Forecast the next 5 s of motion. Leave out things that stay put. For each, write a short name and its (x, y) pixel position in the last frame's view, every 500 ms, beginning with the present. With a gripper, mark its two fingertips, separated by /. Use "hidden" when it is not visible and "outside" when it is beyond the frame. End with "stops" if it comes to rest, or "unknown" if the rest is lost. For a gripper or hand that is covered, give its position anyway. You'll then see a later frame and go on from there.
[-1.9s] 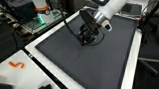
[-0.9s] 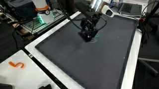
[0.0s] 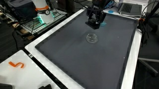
teal scoop with black mount: (97, 24) (100, 20) (101, 20) (102, 21) (103, 22) (105, 22) (106, 23) (108, 24) (110, 26) (112, 28) (115, 30)
gripper: (94, 27)/(89, 24) (97, 23)/(93, 20) (98, 22)/(94, 19) (99, 23)/(95, 21) (100, 24)/(96, 22) (101, 25)/(97, 23) (103, 25)/(99, 23) (105, 26)/(101, 24) (106, 28)/(102, 25) (106, 31)/(103, 27) (106, 35)/(104, 29)

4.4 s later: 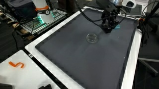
teal scoop with black mount: (112, 27) (115, 29) (115, 34) (112, 38) (108, 38) (105, 36) (101, 34) (99, 32) (98, 31) stops
gripper: (106, 31)/(102, 27) (106, 34)/(104, 28) (103, 40)/(102, 33) (100, 42)/(100, 35) (97, 43)/(97, 36) (94, 41)/(93, 33) (91, 39)/(91, 31) (90, 37)/(89, 30) stops

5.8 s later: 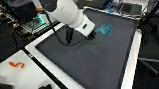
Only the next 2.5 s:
teal scoop with black mount: (101, 30) (102, 29) (101, 28) (101, 24) (100, 19) (100, 15)
gripper: (92, 35)/(91, 29) (93, 35)/(92, 28) (91, 32)/(91, 26) (90, 28)/(90, 22) (90, 22)/(89, 16) (89, 19)/(88, 14)

